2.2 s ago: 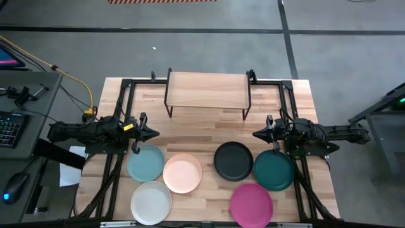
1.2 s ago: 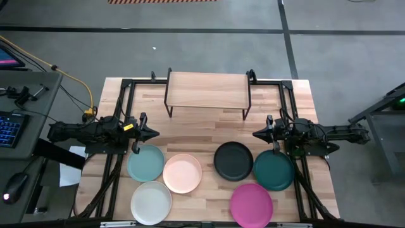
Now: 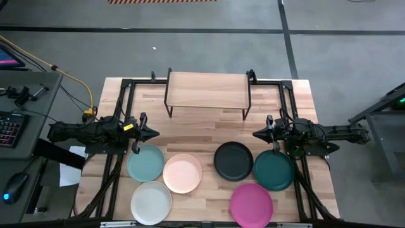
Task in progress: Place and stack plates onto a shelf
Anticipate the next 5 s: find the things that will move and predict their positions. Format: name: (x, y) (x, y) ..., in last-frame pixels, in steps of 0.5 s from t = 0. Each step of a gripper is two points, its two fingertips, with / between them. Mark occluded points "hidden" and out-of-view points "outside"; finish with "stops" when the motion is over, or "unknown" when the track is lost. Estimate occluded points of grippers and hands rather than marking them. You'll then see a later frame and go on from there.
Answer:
black plate: (234, 161) (234, 161) (234, 161) (234, 161) (234, 161) (234, 161) (234, 161) (234, 159) (231, 160) (226, 153) (220, 118)
robot's right gripper: (253, 135)/(253, 135) (253, 135)/(253, 135) (253, 135)/(253, 135) (272, 104)/(272, 104) (251, 121)/(252, 119) (248, 144)/(253, 141) (245, 152)/(251, 149) (246, 152)/(248, 151) (244, 150)/(244, 150) (241, 142)/(241, 142) (233, 108)/(233, 108)

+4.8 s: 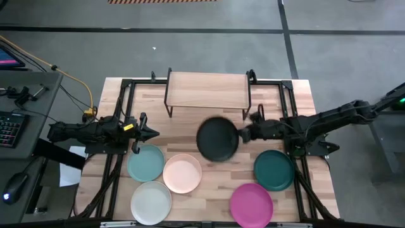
black plate: (218, 139) (223, 86) (225, 88) stops
robot's right gripper: (233, 130)/(233, 130) (243, 83)/(243, 83) (243, 85)/(243, 85) (246, 85)/(247, 85) (250, 82)/(257, 80) (251, 111)/(255, 107) (250, 118)/(254, 114) (250, 105)/(252, 101) (252, 107)/(254, 102) (255, 114)/(257, 110) (255, 116)/(258, 112)

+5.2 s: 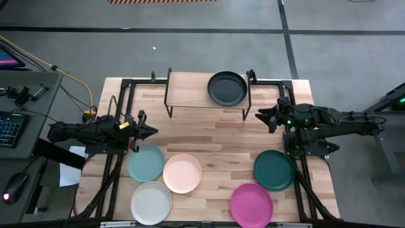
light blue plate: (146, 163) (146, 163) (146, 163) (146, 163) (146, 163) (146, 163) (146, 163) (146, 164) (153, 165) (165, 155) (176, 138)
pale pink plate: (182, 174) (182, 174) (182, 174) (182, 174) (182, 174) (182, 174) (183, 174) (183, 174) (193, 175) (203, 175) (205, 175)
robot's left gripper: (158, 131)/(158, 131) (152, 115)/(152, 116) (156, 103)/(156, 111) (155, 99)/(156, 106) (155, 100)/(156, 106) (156, 141)/(157, 148) (156, 146)/(156, 153) (156, 145)/(156, 153) (157, 149)/(157, 151) (158, 138)/(158, 138) (166, 122)/(166, 122)

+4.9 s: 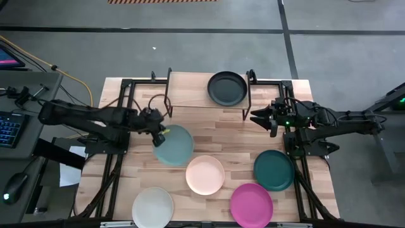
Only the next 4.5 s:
light blue plate: (173, 145) (183, 114) (188, 87) (189, 87) stops
white plate: (153, 209) (153, 209) (153, 209) (153, 209) (153, 209) (153, 209) (153, 209) (153, 209) (153, 209) (155, 194)
robot's left gripper: (165, 127)/(165, 127) (167, 98)/(167, 98) (175, 75)/(175, 75) (175, 76)/(175, 76) (174, 75)/(176, 77) (178, 76)/(182, 80) (185, 120)/(186, 126) (164, 174)/(164, 181) (152, 197)/(151, 205) (158, 179)/(157, 186)

